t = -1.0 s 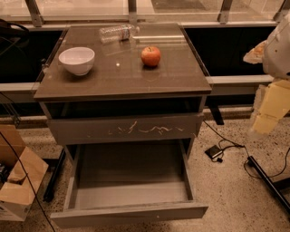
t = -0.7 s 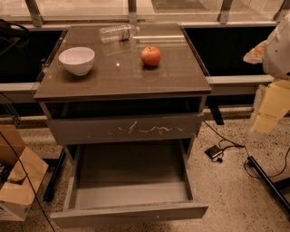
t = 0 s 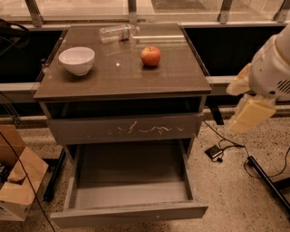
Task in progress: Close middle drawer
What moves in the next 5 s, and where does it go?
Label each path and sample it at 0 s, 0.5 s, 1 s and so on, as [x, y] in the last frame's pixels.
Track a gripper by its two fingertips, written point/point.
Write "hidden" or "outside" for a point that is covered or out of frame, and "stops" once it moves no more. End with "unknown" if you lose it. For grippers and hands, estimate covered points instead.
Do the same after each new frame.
robot gripper with yellow fingers: [228, 91]/[230, 129] [218, 141]/[220, 152] [216, 157]/[218, 162] [208, 165]/[210, 170] [186, 184]/[187, 189] [180, 202]/[182, 205] [174, 220]/[176, 221] [170, 230]/[172, 230] [169, 230]/[171, 230] [167, 230]/[169, 230] [162, 225]/[164, 228]

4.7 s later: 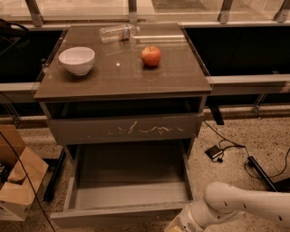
gray wooden drawer: [130, 184] [130, 181] [130, 178] [130, 175] [130, 171] [130, 167] [130, 163] [130, 158] [130, 154] [130, 150] [130, 146]
robot gripper with yellow fingers: [164, 230]/[166, 230] [160, 222]/[162, 226] [156, 214]/[158, 217] [154, 208]/[156, 212] [152, 203]/[154, 206] [150, 198]/[152, 201] [149, 193]/[150, 196] [149, 188]/[150, 191] [149, 183]/[150, 187] [150, 176]/[150, 184] [153, 166]/[149, 187]

